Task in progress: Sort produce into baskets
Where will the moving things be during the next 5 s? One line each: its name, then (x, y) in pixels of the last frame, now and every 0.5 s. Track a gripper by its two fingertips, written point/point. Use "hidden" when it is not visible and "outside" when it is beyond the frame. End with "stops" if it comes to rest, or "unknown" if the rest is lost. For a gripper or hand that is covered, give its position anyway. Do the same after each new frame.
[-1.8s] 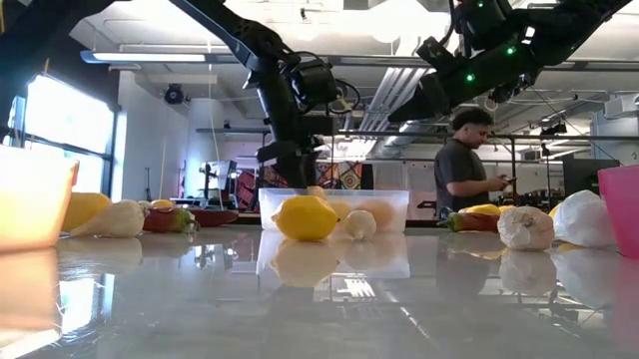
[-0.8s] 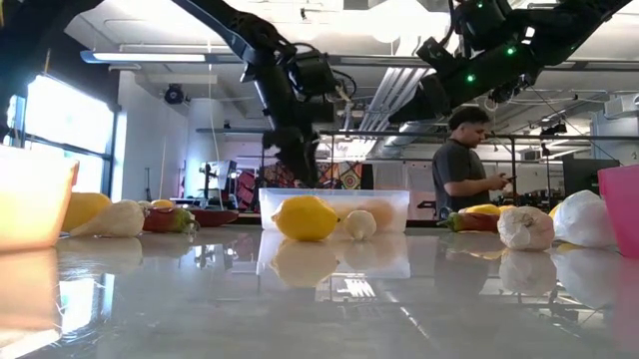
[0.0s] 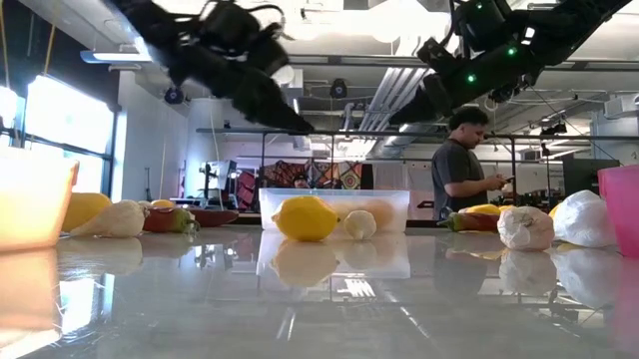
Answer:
yellow lemon: (306, 218) (306, 218) (306, 218) (306, 218) (306, 218) (321, 175) (351, 133) (366, 177) (369, 199) (374, 205) (378, 211)
robot's left gripper: (313, 131)/(312, 131) (280, 128)/(279, 127) (281, 125)/(280, 124) (281, 127)/(280, 126) (280, 133)/(279, 132) (279, 134)/(278, 134) (279, 135)/(279, 135) (276, 142)/(277, 142) (273, 147)/(274, 147) stops
robot's right gripper: (389, 122)/(389, 122) (376, 99)/(376, 99) (355, 129)/(356, 131) (314, 174)/(312, 171) (307, 217)/(306, 206) (309, 175)/(308, 172) (355, 121)/(358, 119) (362, 185)/(364, 181) (370, 197)/(371, 192) (373, 200)/(374, 196) (373, 202)/(376, 193)

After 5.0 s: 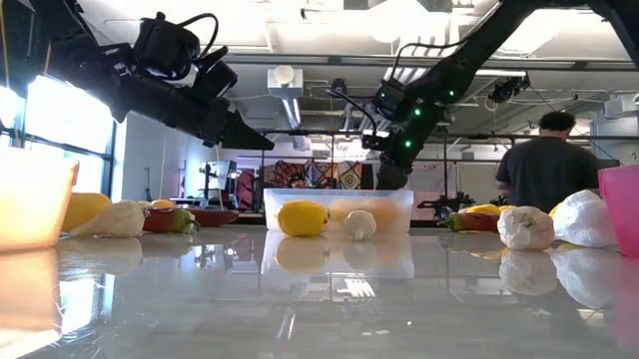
yellow lemon: (482, 216) (482, 216) (482, 216) (482, 216) (484, 216) (488, 216) (455, 182) (372, 183) (340, 191) (342, 204) (342, 208)
robot's left gripper: (273, 148)/(274, 148) (273, 148)/(274, 148) (275, 145)/(275, 145) (269, 133)/(269, 132) (260, 139)/(260, 139) (260, 140)/(260, 140) (260, 139)/(260, 139) (259, 143)/(259, 143) stops
robot's right gripper: (373, 202)/(376, 193) (397, 158)/(400, 156) (460, 182)/(461, 181) (480, 196)/(482, 190) (480, 207)/(483, 201) (485, 224)/(486, 217) (449, 184)/(451, 182) (346, 166)/(349, 163) (334, 205)/(335, 202) (335, 210)/(337, 206) (331, 181)/(333, 177)

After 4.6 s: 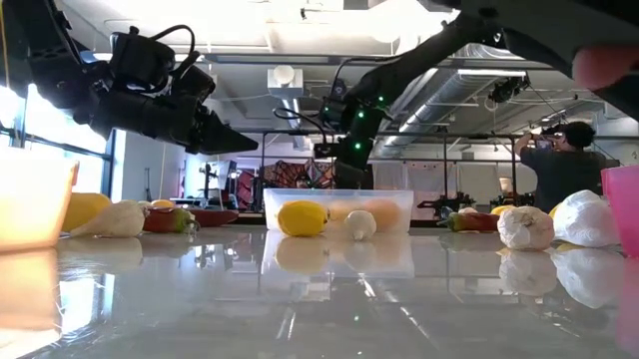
yellow lemon: (573, 220) (573, 220) (573, 220) (573, 220) (573, 220) (573, 220) (551, 207) (446, 176) (336, 170) (338, 190) (342, 205)
robot's right gripper: (335, 209)/(336, 204) (329, 162)/(331, 160) (332, 160)/(332, 160) (445, 150)/(445, 150) (557, 176)/(545, 173) (590, 208)/(551, 203) (590, 221)/(558, 216) (407, 155)/(405, 154) (332, 177)/(332, 174) (341, 194)/(341, 192) (340, 197)/(341, 193)

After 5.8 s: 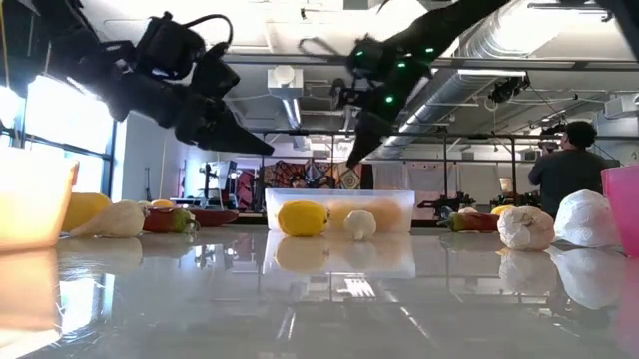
robot's left gripper: (273, 152)/(273, 152) (278, 157)/(276, 156) (271, 156)/(271, 155) (275, 146)/(275, 146) (273, 149)/(269, 148) (290, 167)/(282, 168) (298, 192)/(289, 198) (294, 194)/(284, 200) (290, 204)/(277, 211) stops
robot's right gripper: (349, 166)/(349, 166) (358, 128)/(358, 128) (356, 127)/(356, 127) (353, 132)/(353, 132) (350, 136)/(350, 136) (351, 136)/(351, 136) (352, 139)/(352, 139) (352, 139)/(352, 139) (357, 147)/(357, 147) stops

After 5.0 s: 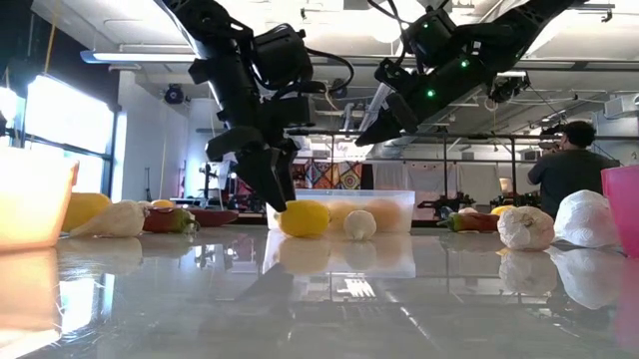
yellow lemon: (305, 218) (308, 218) (312, 218) (312, 218) (312, 218) (312, 218) (311, 214) (299, 198) (300, 196) (302, 193) (303, 201)
robot's left gripper: (291, 207)/(281, 210) (278, 192)/(275, 193) (279, 168)/(276, 167) (292, 162)/(280, 163) (306, 163)/(287, 167) (317, 200)/(298, 210) (317, 215)/(299, 227) (303, 175)/(294, 180) (298, 164)/(301, 167) (300, 188)/(302, 192) (298, 195)/(299, 200)
robot's right gripper: (356, 145)/(356, 145) (356, 145)/(356, 145) (357, 147)/(357, 147) (358, 148)/(358, 148) (367, 136)/(367, 136) (371, 134)/(371, 134) (373, 133)/(373, 133) (374, 135)/(374, 135) stops

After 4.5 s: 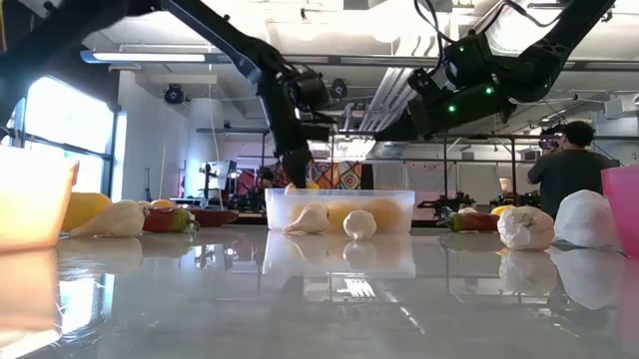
yellow lemon: (302, 193) (303, 201) (304, 208) stops
yellow lemon: (85, 212) (85, 212) (85, 212) (85, 212) (85, 212) (85, 212) (85, 212) (85, 212) (85, 212) (143, 181) (238, 130)
robot's left gripper: (300, 188)/(302, 192) (298, 195)/(299, 200) (297, 195)/(300, 201) (310, 181)/(311, 183) (332, 152)/(332, 152) (269, 101)/(269, 101) (150, 130)/(148, 130) (113, 167)/(97, 165) (89, 199)/(64, 198) (98, 195)/(84, 193) (232, 128)/(232, 125)

